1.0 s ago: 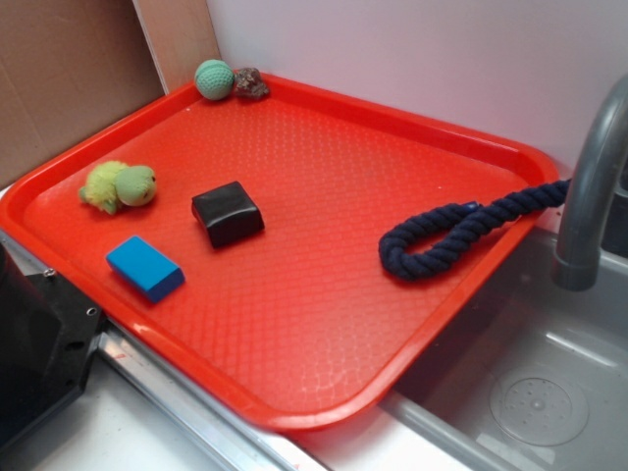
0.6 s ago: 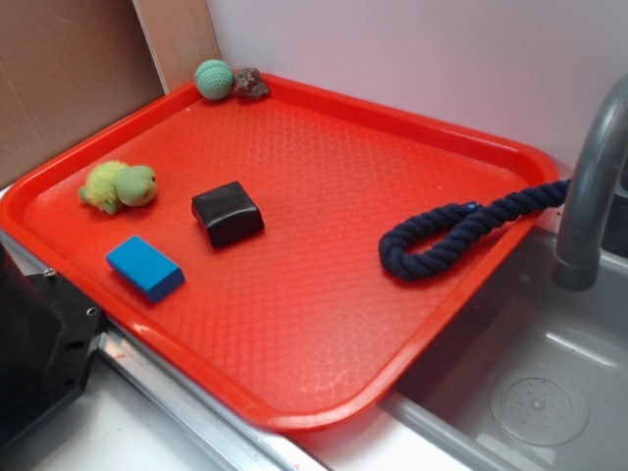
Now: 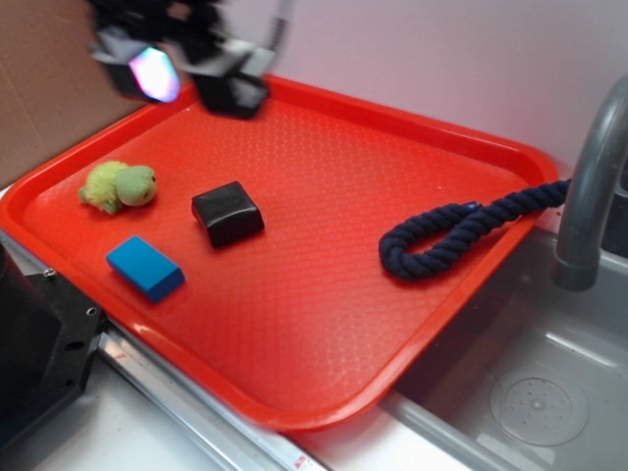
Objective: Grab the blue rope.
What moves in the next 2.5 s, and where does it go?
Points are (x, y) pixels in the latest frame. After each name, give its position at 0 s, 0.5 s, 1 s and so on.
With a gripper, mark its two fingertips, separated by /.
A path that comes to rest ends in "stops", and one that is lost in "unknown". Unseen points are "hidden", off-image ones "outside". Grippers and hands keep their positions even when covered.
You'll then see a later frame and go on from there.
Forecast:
dark blue rope: (461, 232) (463, 232) (472, 232) (474, 233) (442, 239) (349, 265)
robot's right gripper: (181, 111)/(249, 123) (326, 181)/(399, 201) (384, 210)/(452, 236) (395, 226)/(460, 255) (364, 255)/(397, 271) (266, 194)/(287, 206)

